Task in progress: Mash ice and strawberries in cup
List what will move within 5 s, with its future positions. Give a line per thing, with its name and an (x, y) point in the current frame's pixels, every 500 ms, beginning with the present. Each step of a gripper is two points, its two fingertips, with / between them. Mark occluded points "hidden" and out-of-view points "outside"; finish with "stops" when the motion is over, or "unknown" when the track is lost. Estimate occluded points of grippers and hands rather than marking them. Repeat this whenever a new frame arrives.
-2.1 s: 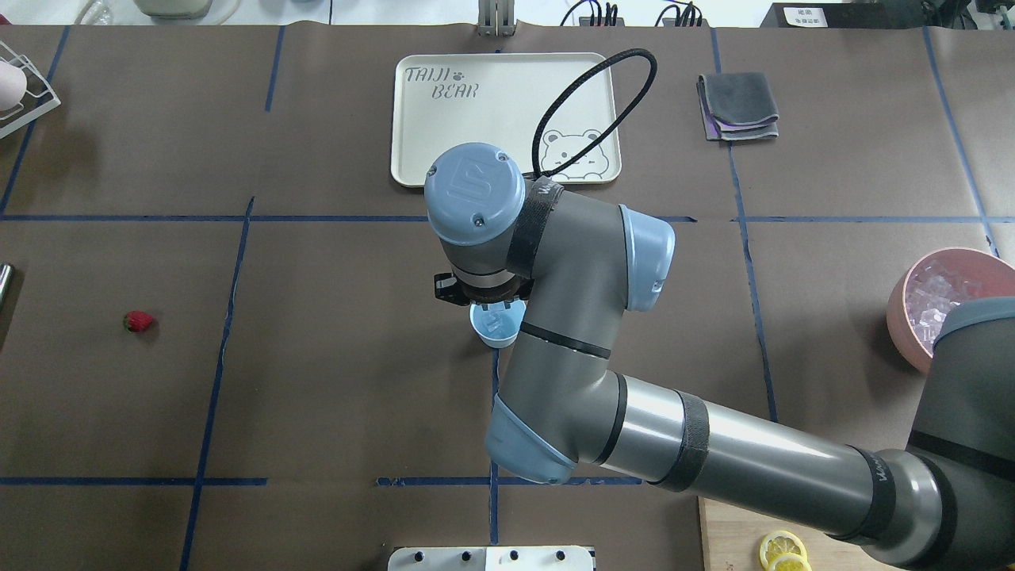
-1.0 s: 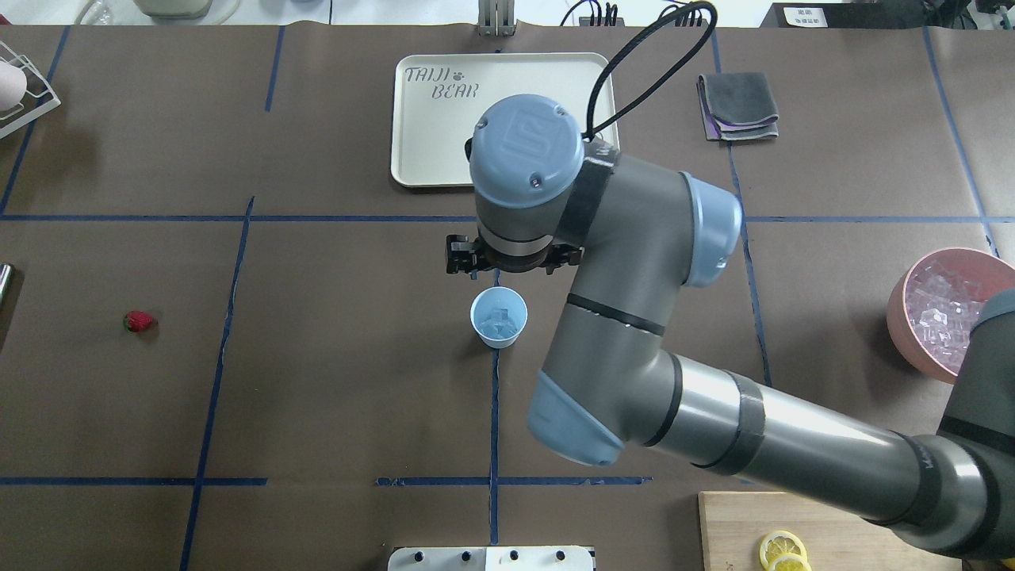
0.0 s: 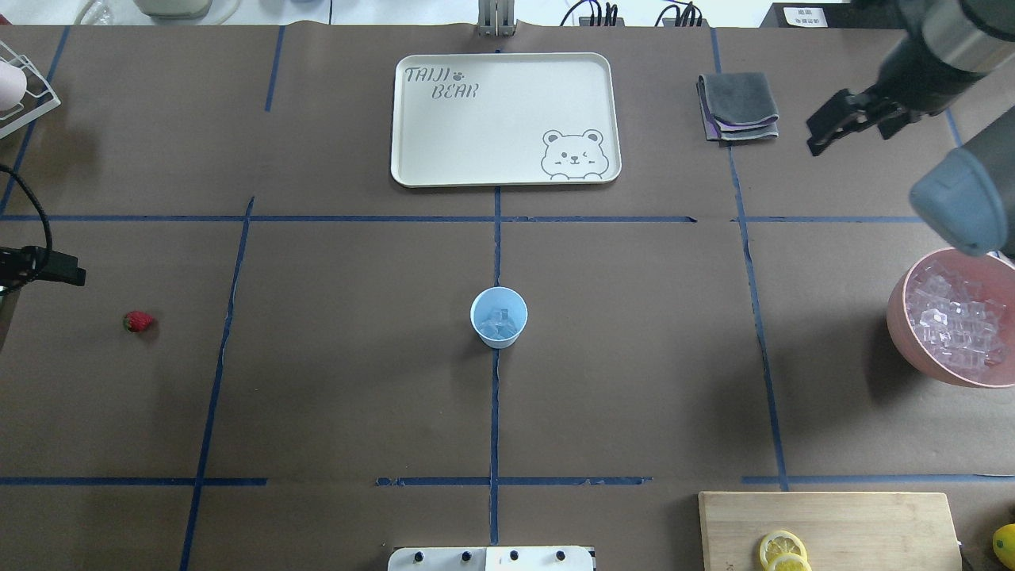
red strawberry: (138, 322) (138, 322) (138, 322) (138, 322) (138, 322) (138, 322) hidden hidden (209, 309) (355, 277) (429, 277)
robot's left gripper: (18, 280)/(84, 280) (76, 301)/(136, 301) (106, 307)/(164, 307) (106, 311)/(164, 311) (107, 317)/(162, 317) (116, 321)/(162, 320) (127, 322)/(150, 322) (132, 327)/(152, 326) (202, 300)/(222, 297) (345, 277)/(366, 270) (421, 278)/(442, 269)
robot's right gripper: (818, 150)/(884, 133) (923, 152)/(988, 133) (944, 162)/(1010, 143) (947, 165)/(1012, 147) (948, 168)/(1013, 150) (948, 168)/(1013, 150) (945, 168)/(1009, 151) (945, 171)/(1009, 154) (979, 173)/outside outside outside

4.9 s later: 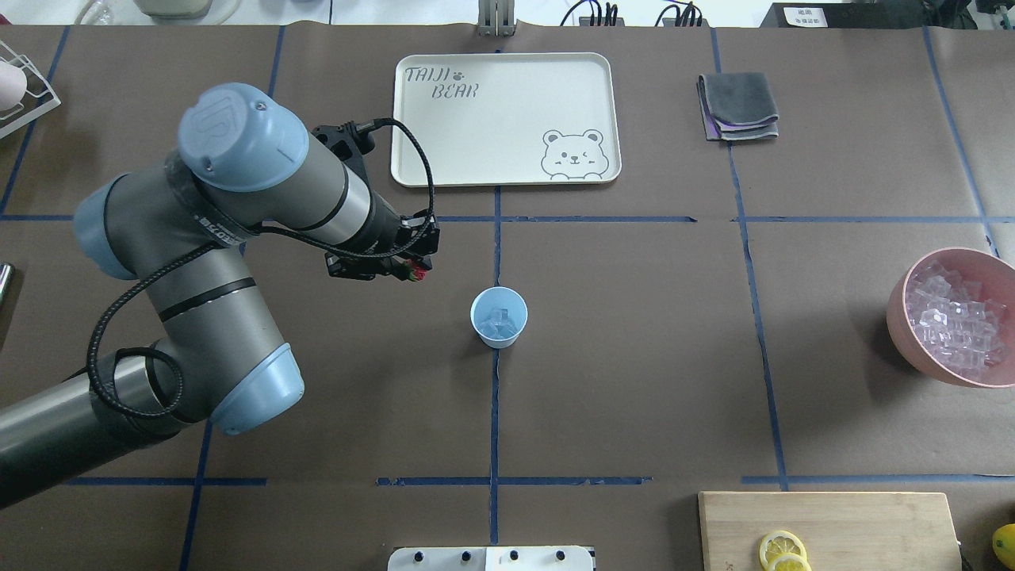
red strawberry: (417, 273) (466, 289) (500, 298) (503, 301) (501, 312) (500, 320) stops
robot's left gripper: (407, 275)/(429, 266) (457, 293)/(477, 285) (490, 300)/(510, 291) (492, 303)/(512, 294) (487, 309)/(508, 301) (459, 319)/(517, 294) (410, 304)/(470, 280) (295, 255)/(353, 242) (154, 221)/(211, 218) outside/(62, 202) outside

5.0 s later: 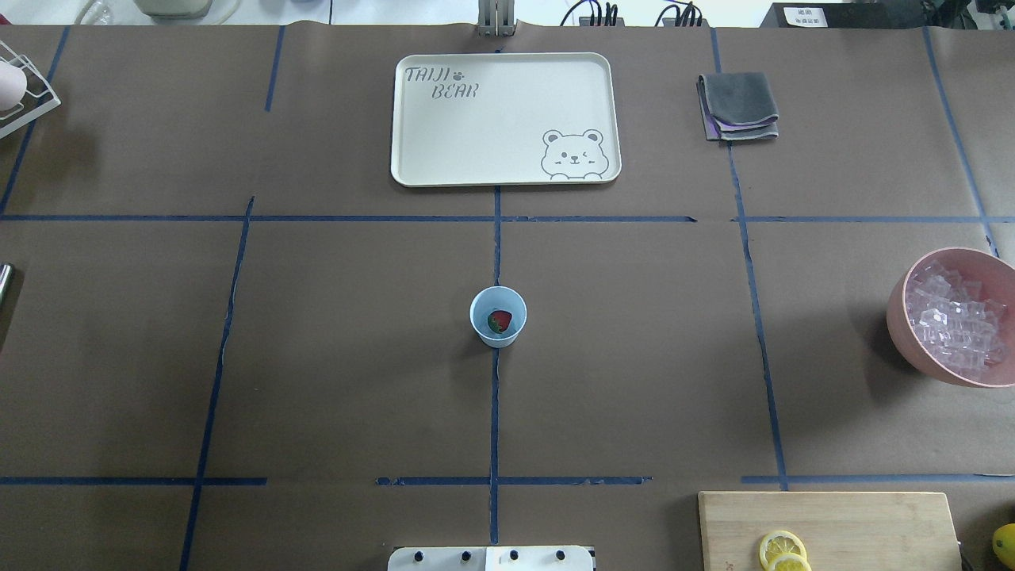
steel muddler with black tip: (2, 292) (2, 292) (2, 292) (2, 292) (2, 292) (2, 292) (2, 291) (2, 290) (5, 278) (23, 218) (40, 158)
robot's left gripper: outside outside outside outside/(7, 277) outside/(13, 294) outside/(15, 303) outside/(17, 308) outside/(12, 308) outside/(12, 300) (6, 240)/(23, 241) (46, 131)/(64, 137)

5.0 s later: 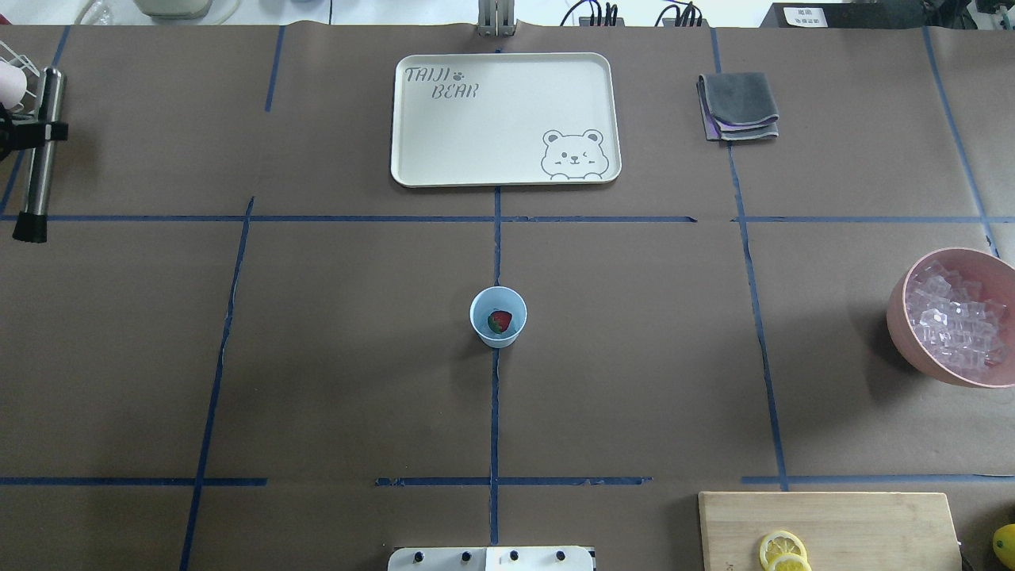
steel muddler with black tip: (41, 155) (128, 96) (255, 119) (372, 161) (420, 207) (464, 243) (472, 249) (479, 255) (485, 263) (489, 271) (493, 277)
robot's left gripper: (49, 126)/(67, 132) (139, 59)/(156, 68) (268, 91)/(283, 100) (379, 129)/(394, 139) (424, 186)/(438, 199) (465, 218)/(479, 231) (470, 224)/(484, 237) (478, 229)/(492, 242) (486, 231)/(499, 244) (491, 246)/(505, 259) (491, 251)/(504, 264)

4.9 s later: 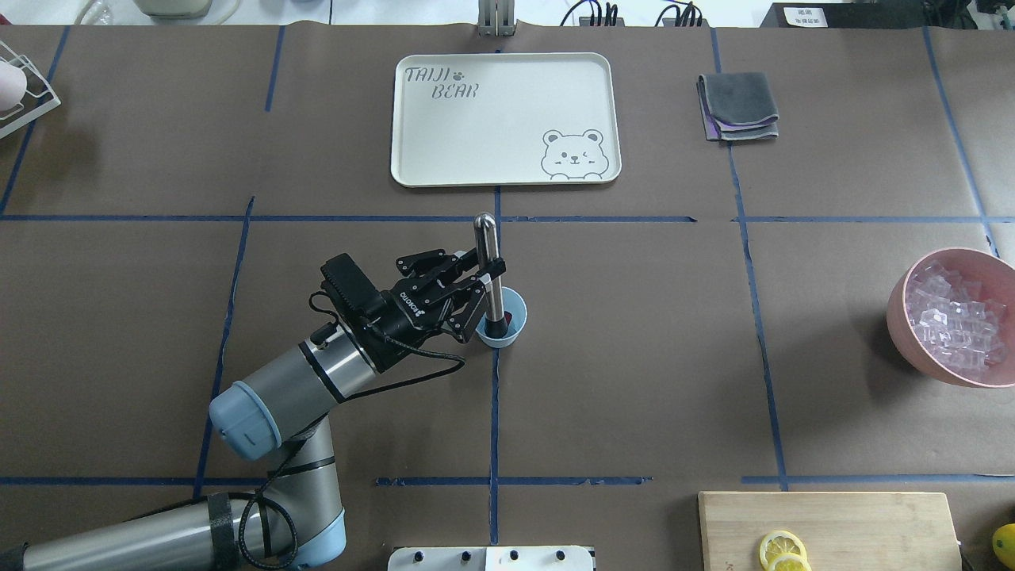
steel muddler with black tip: (492, 278) (498, 276) (498, 274) (498, 255) (474, 208) (412, 145) (282, 79) (122, 91) (20, 156) hidden (0, 225)
robot's left gripper: (491, 251)/(504, 263) (499, 249)/(513, 262) (500, 249)/(514, 261) (505, 228)/(520, 241) (489, 180)/(505, 192) (411, 115)/(427, 122) (284, 52)/(300, 55) (101, 81)/(116, 80) (11, 177)/(28, 175) outside outside/(1, 248)

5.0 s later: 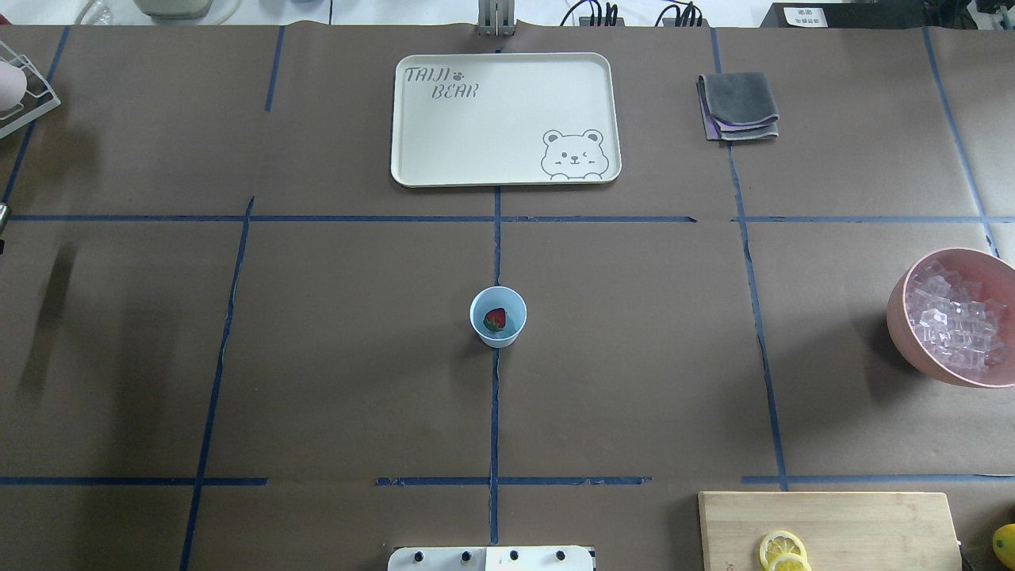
steel muddler with black tip: (0, 225) hidden (3, 290) stops
robot's left gripper: outside/(0, 248) outside outside/(15, 290) outside/(6, 306) outside/(2, 311) outside/(13, 309) outside/(17, 307) outside outside outside outside

